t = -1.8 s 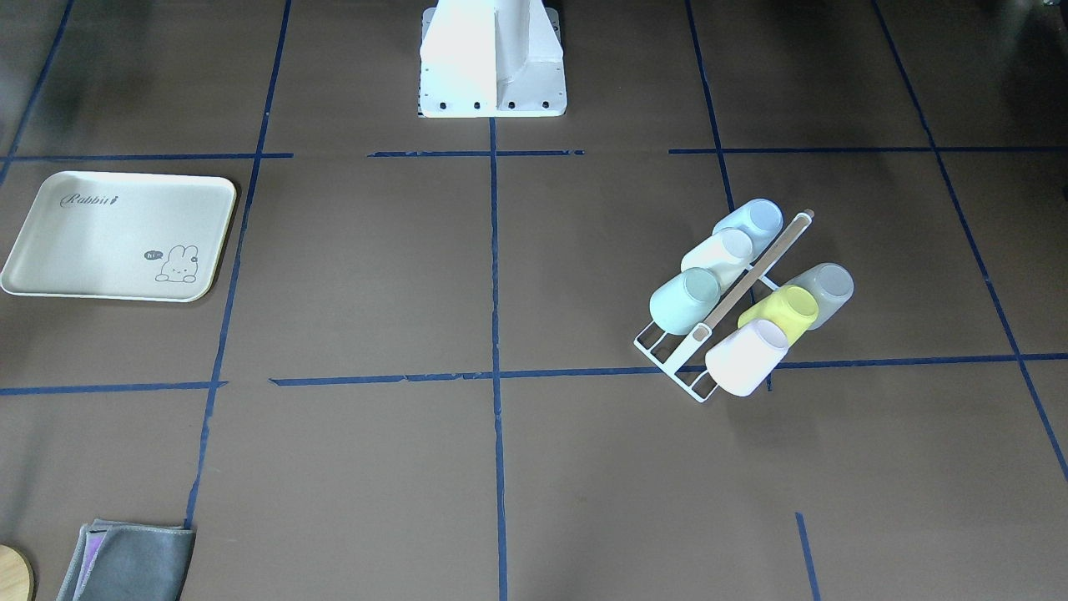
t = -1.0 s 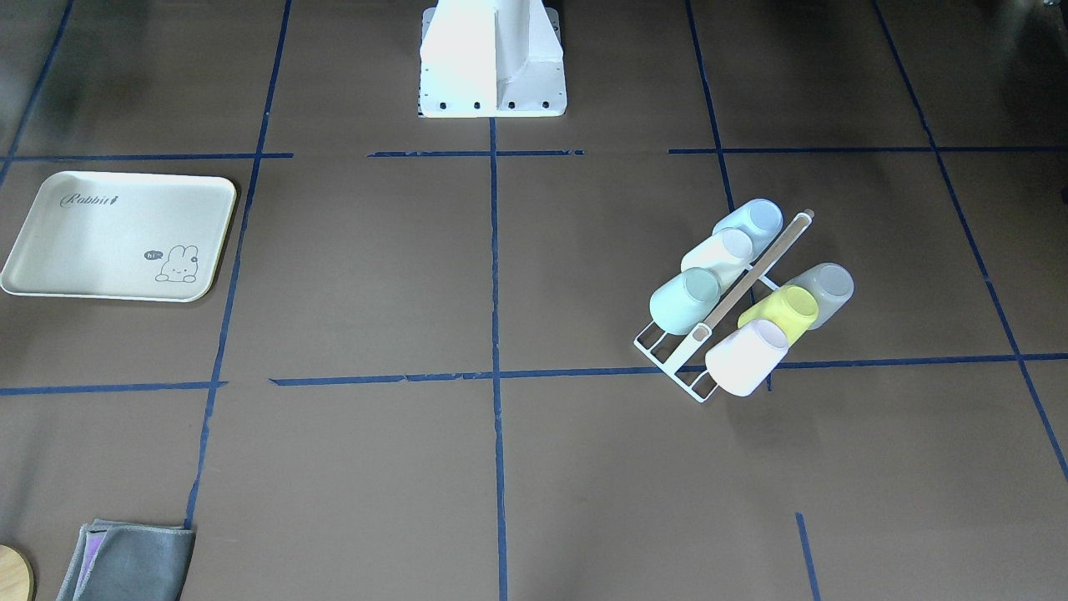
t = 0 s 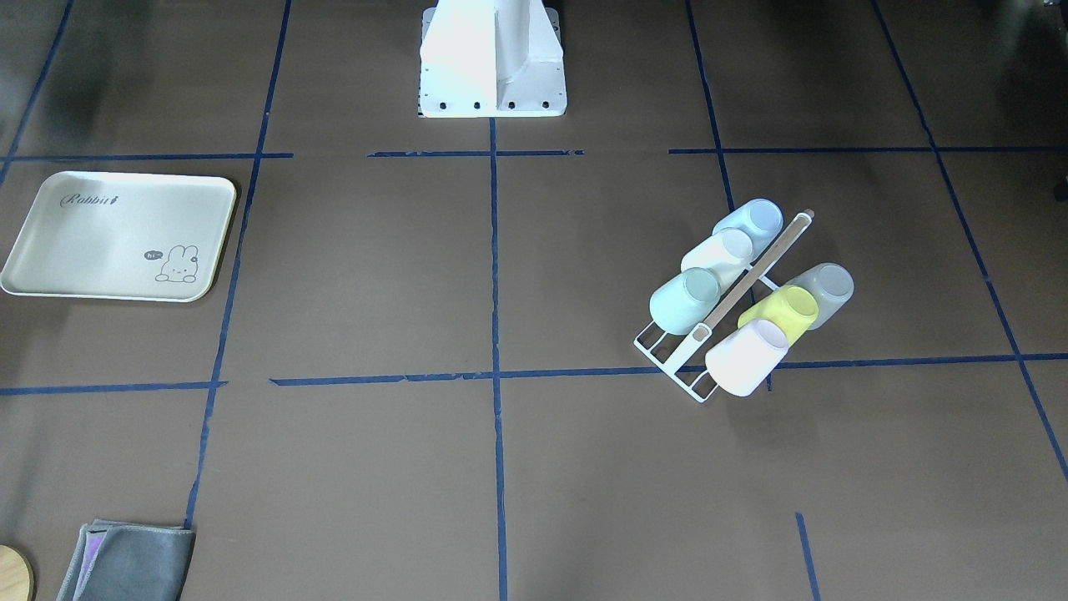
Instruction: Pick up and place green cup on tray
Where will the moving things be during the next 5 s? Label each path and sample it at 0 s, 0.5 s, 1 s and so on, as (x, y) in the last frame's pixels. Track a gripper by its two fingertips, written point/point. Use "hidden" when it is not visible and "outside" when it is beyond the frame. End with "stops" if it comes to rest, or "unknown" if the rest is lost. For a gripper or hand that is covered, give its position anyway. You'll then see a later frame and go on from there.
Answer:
white rabbit tray: (118, 235) (118, 235) (118, 235) (121, 235) (125, 235) (174, 236) (266, 236) (358, 237) (412, 244) (465, 252) (494, 255)
robot's right gripper: outside (20, 227)/outside (47, 232)/outside (51, 231)/(13, 232) (37, 232)/(26, 232) (47, 232)/(44, 232) (118, 242)/(116, 243) (250, 254)/(248, 255) (374, 250)/(372, 250) (395, 247)/(393, 247) (402, 243)/(377, 245)

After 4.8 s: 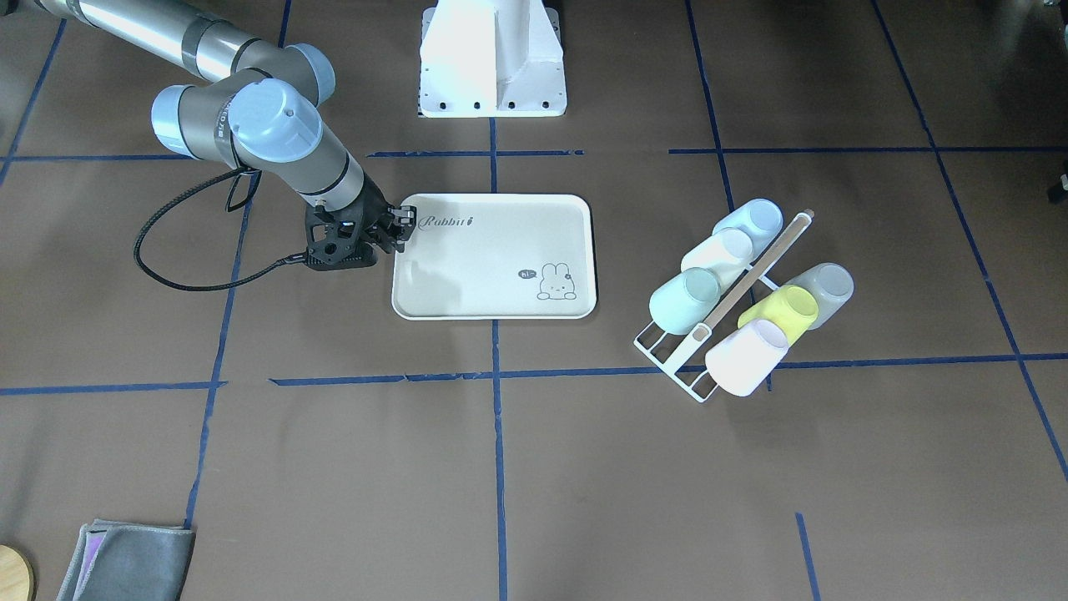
robot's left gripper: outside/(1055, 198) outside/(1011, 197) (942, 223)/(877, 180) (813, 223)/(750, 173) (694, 237)/(656, 199) (635, 257)/(632, 226) (620, 282)/(644, 252) (624, 291)/(658, 256) (643, 301)/(679, 264) (649, 305)/(687, 269) (647, 313)/(685, 279)
robot's right gripper: (397, 245)/(391, 245) (377, 239)/(331, 243) (283, 251)/(226, 256) (227, 253)/(169, 261) (179, 242)/(119, 252) (161, 235)/(101, 244) (148, 230)/(90, 237) (145, 230)/(87, 235) (144, 225)/(87, 230) (139, 223)/(83, 228) (135, 221)/(79, 226)

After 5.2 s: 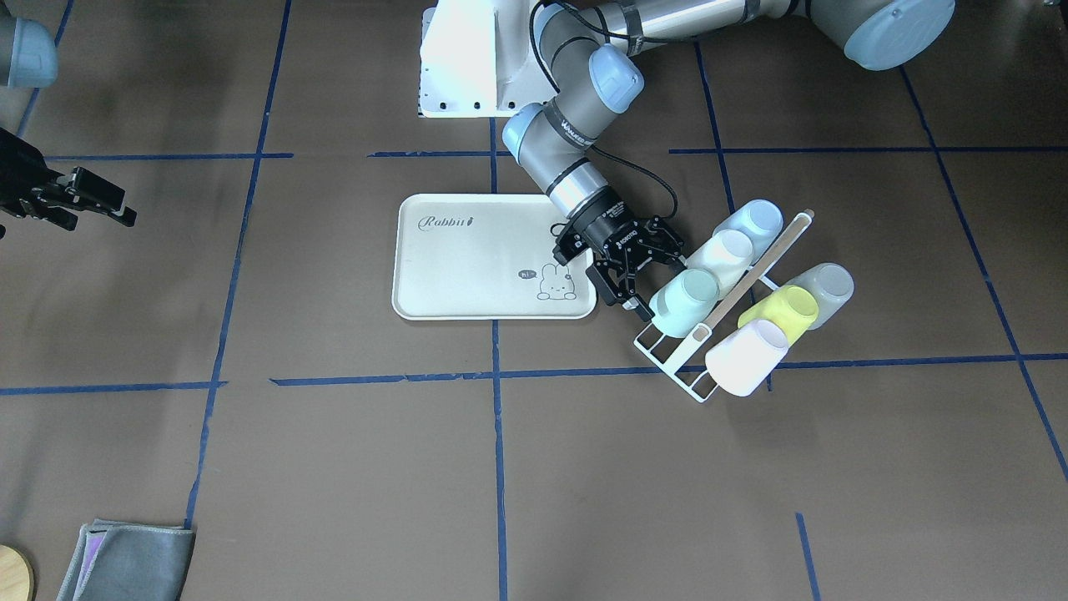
green cup: (684, 300) (683, 300) (683, 300) (691, 296) (705, 277) (706, 241) (668, 211) (604, 208) (572, 216) (541, 225) (514, 232)
robot's left gripper: (653, 319)/(690, 285) (664, 326)/(701, 292) (667, 327)/(703, 294) (676, 327)/(705, 299) (700, 304)/(728, 279) (695, 273)/(722, 253) (668, 229)/(668, 221) (596, 223)/(557, 217) (537, 258)/(491, 242) stops
robot's right gripper: (132, 220)/(76, 224) (127, 218)/(73, 222) (125, 216)/(71, 220) (122, 215)/(69, 219) (123, 215)/(69, 219) (122, 216)/(69, 220) (121, 217)/(68, 221) (120, 218)/(66, 222) (111, 219)/(57, 224) stops

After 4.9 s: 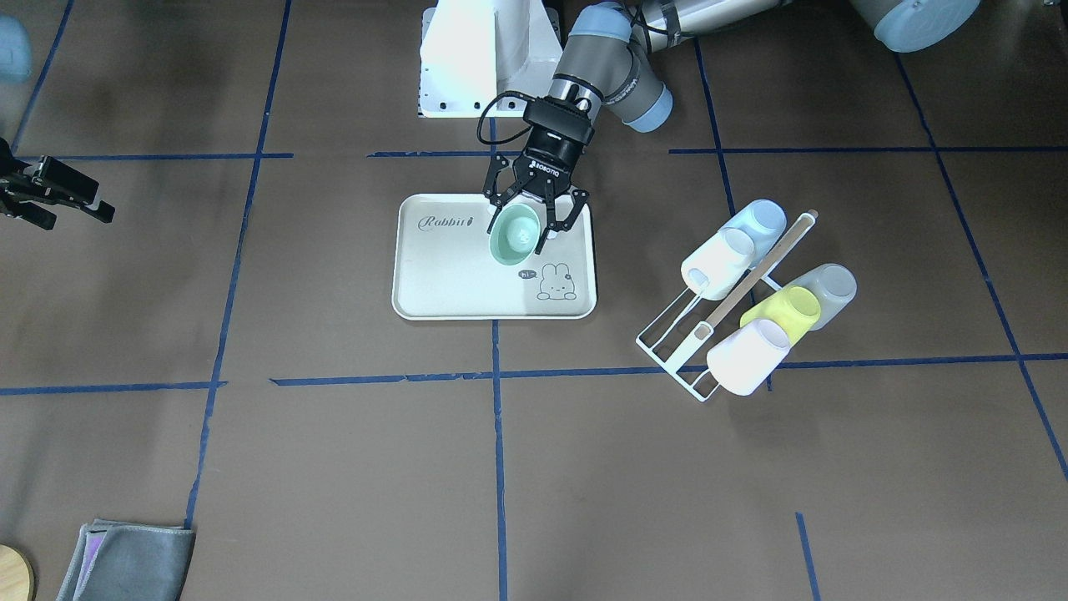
green cup: (516, 232) (505, 234) (495, 236) (485, 239) (484, 242) stops
robot's left gripper: (532, 254)/(490, 236) (529, 253)/(488, 236) (514, 251)/(473, 234) (504, 256)/(460, 238) (503, 258)/(455, 239) (505, 258)/(455, 238) (501, 243)/(444, 218) (508, 229)/(445, 200) (584, 295)/(511, 273) (763, 351)/(679, 328) (991, 324)/(910, 306)
robot's right gripper: (110, 217)/(56, 224) (111, 216)/(56, 223) (110, 216)/(55, 223) (109, 215)/(54, 222) (109, 214)/(55, 221) (109, 214)/(55, 221) (109, 212)/(54, 220) (96, 214)/(41, 221) (44, 227)/outside (28, 228)/outside (19, 228)/outside

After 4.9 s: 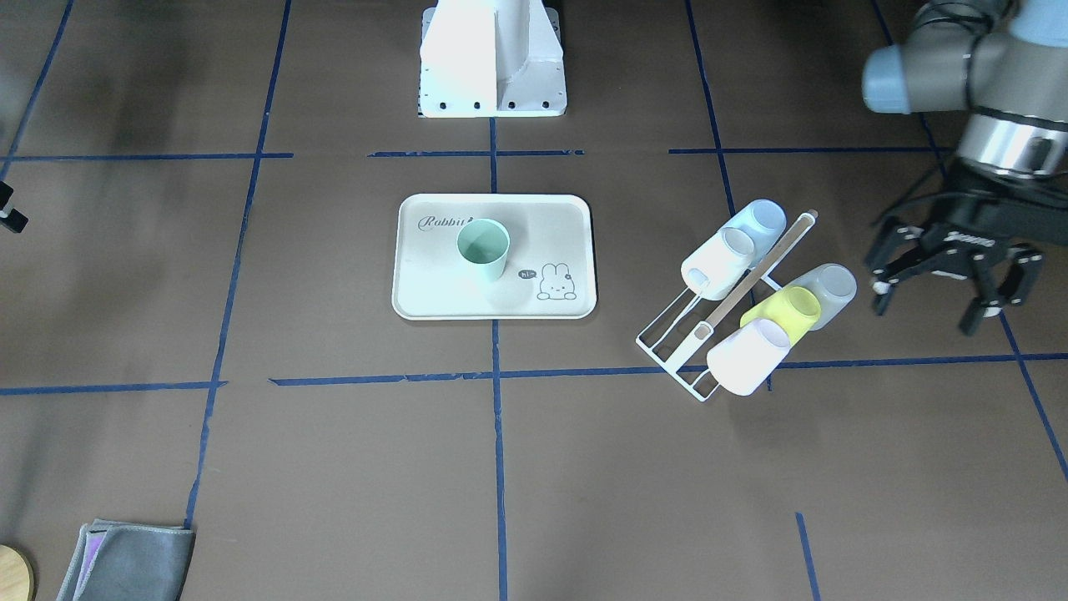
robot's left gripper: (956, 336)/(874, 317) outside/(1048, 266) outside outside outside outside outside outside stops
robot's right gripper: (22, 228)/outside outside outside outside outside outside stops

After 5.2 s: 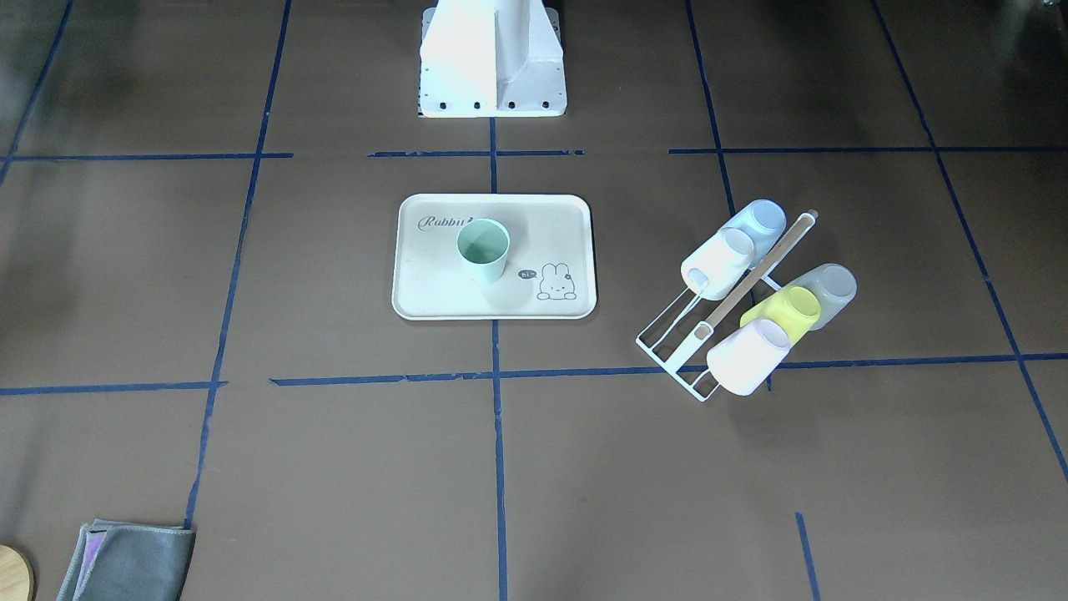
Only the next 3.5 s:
robot's left gripper: outside outside outside outside outside/(1065, 154) outside/(1059, 146) outside/(1062, 150) outside/(1066, 152)

